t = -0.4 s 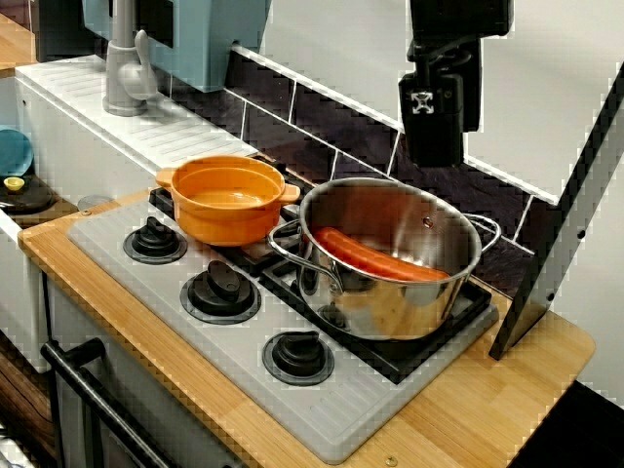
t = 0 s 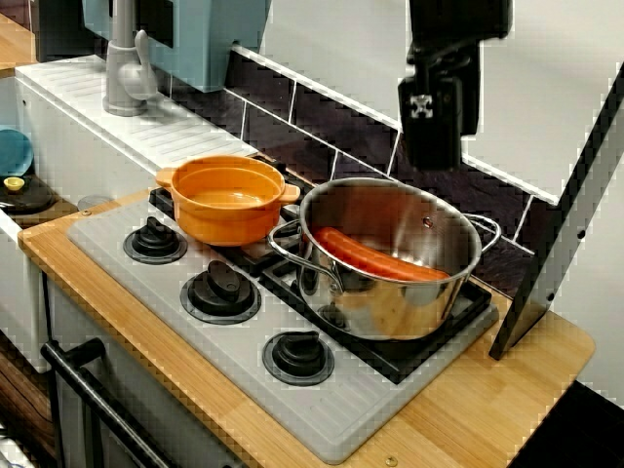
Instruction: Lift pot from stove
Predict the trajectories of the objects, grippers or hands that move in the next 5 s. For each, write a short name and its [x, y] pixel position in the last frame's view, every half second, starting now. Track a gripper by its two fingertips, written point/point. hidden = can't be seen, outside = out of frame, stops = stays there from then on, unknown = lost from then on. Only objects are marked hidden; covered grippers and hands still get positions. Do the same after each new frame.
black robot gripper: [435, 168]/[456, 134] [371, 161]/[399, 128] [308, 154]/[342, 123] [245, 147]/[285, 118] [232, 147]/[271, 116] [215, 161]/[252, 132] [181, 209]/[223, 178] [175, 229]/[216, 198] [175, 235]/[215, 203] [179, 237]/[216, 203] [189, 243]/[223, 204]

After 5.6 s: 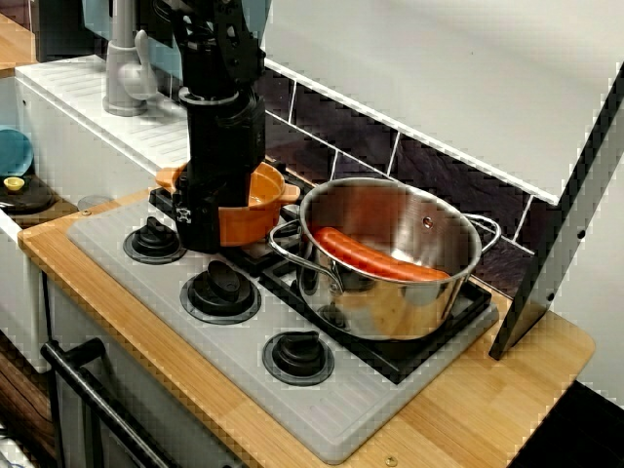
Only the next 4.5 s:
orange pot: [228, 199] [234, 200] [242, 200] [250, 195] [262, 186] [272, 181] [274, 181] [276, 172] [280, 137] [284, 103]
black robot gripper: [201, 250]/[232, 205] [210, 245]/[232, 209] [216, 238]/[231, 210] [226, 229]/[240, 202] [240, 217]/[253, 191] [248, 214]/[261, 188] [250, 214]/[262, 187] [253, 205]/[266, 179] [261, 167]/[273, 142] [269, 129]/[279, 105]

